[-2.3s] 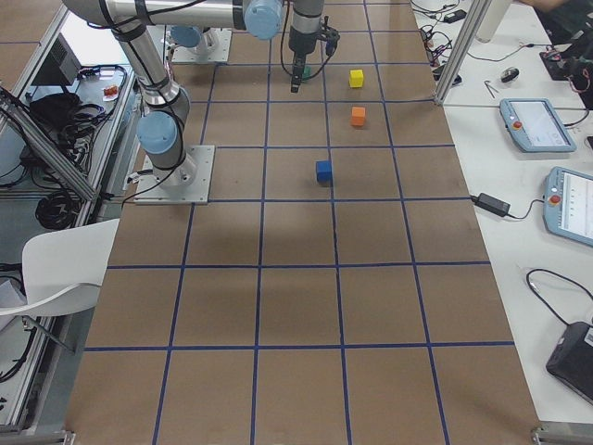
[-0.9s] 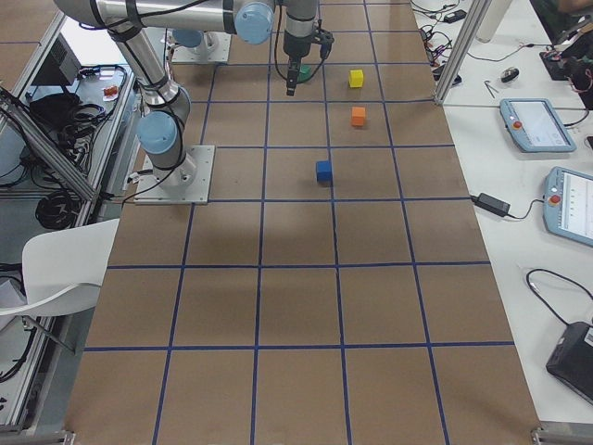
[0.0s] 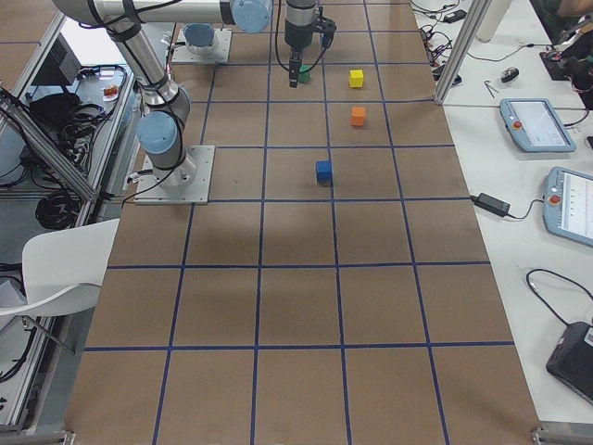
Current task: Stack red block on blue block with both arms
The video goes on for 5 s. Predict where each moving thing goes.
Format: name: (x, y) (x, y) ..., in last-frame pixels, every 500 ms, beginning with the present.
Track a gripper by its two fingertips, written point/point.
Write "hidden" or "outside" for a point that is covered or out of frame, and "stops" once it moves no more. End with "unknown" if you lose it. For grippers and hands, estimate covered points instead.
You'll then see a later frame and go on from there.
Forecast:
red block: hidden hidden hidden hidden hidden (331, 61) (330, 90) (330, 94) stops
robot's left gripper: (309, 11)/(310, 21) (306, 25)/(306, 36) (303, 34)/(303, 43) (314, 26)/(314, 32) (334, 26)/(333, 32) (331, 63)/(331, 70) (331, 83)/(332, 91) (329, 89)/(330, 98) (334, 60)/(335, 72) (328, 1)/(324, 11) outside

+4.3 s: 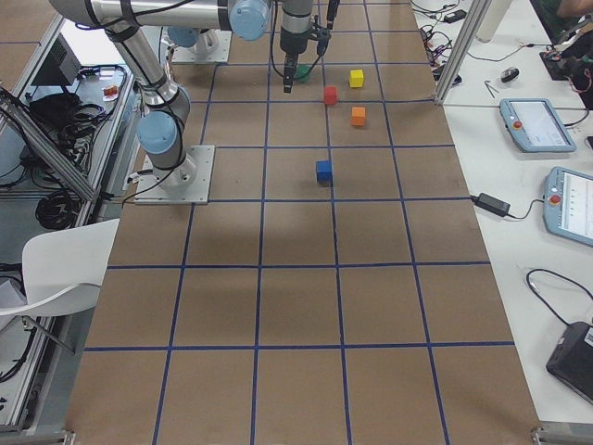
robot's left gripper: (334, 24)/(331, 35) outside outside outside outside stops
robot's right gripper: (291, 74)/(287, 92) (294, 74)/(290, 92) (309, 66)/(307, 85) (323, 67)/(322, 85) (330, 71)/(333, 88) (334, 71)/(335, 87) (332, 74)/(333, 90) (328, 78)/(329, 94) (327, 82)/(327, 97) (325, 86)/(326, 101) (325, 91)/(325, 100)

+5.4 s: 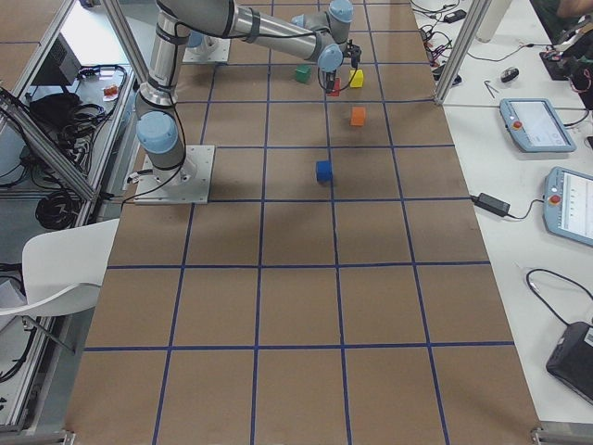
red block: (333, 87) (330, 101) (328, 114) (324, 134) (321, 158) stops
robot's right gripper: (328, 84)/(328, 94) (330, 88)/(329, 98) (321, 111)/(322, 122) (314, 133)/(315, 145) (313, 153)/(314, 165) (310, 158)/(312, 170) (313, 156)/(314, 168) stops

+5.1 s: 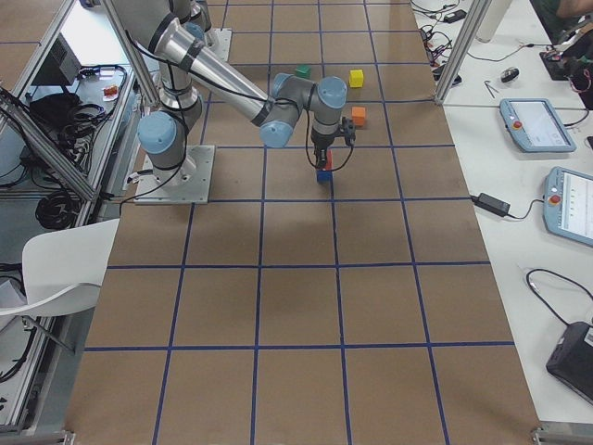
robot's right gripper: (317, 155)/(318, 168) (317, 156)/(318, 168) (316, 154)/(318, 170) (317, 150)/(319, 171) (316, 134)/(318, 155) (304, 105)/(304, 126) (301, 83)/(301, 102) (307, 75)/(306, 94) (304, 74)/(303, 93) stops

